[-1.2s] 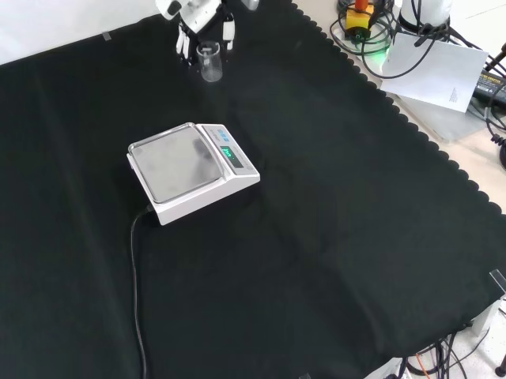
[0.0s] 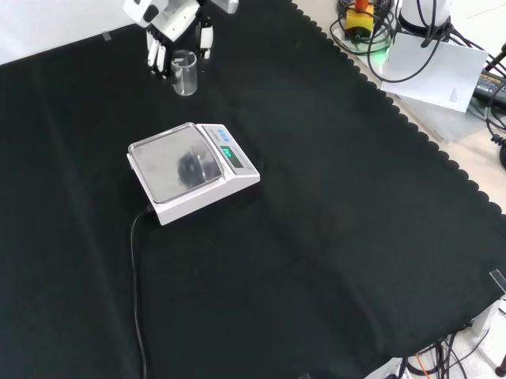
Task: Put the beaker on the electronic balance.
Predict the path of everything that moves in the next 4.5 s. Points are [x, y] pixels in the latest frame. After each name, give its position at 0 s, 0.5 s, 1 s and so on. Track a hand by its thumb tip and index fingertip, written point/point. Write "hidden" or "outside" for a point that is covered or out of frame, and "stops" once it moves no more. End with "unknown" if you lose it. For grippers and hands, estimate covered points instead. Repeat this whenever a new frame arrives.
clear glass beaker: [184, 73] [172, 99] [175, 119] [182, 133] [184, 138] [185, 142] [186, 146] stops
white five-fingered robot hand: [202, 66]/[169, 79] [190, 92]/[158, 107] [192, 111]/[162, 128] [198, 125]/[170, 143] [199, 129]/[172, 148] [200, 131]/[170, 152] [207, 131]/[163, 155] [212, 118]/[155, 143] [210, 79]/[168, 93] [209, 41]/[192, 44]

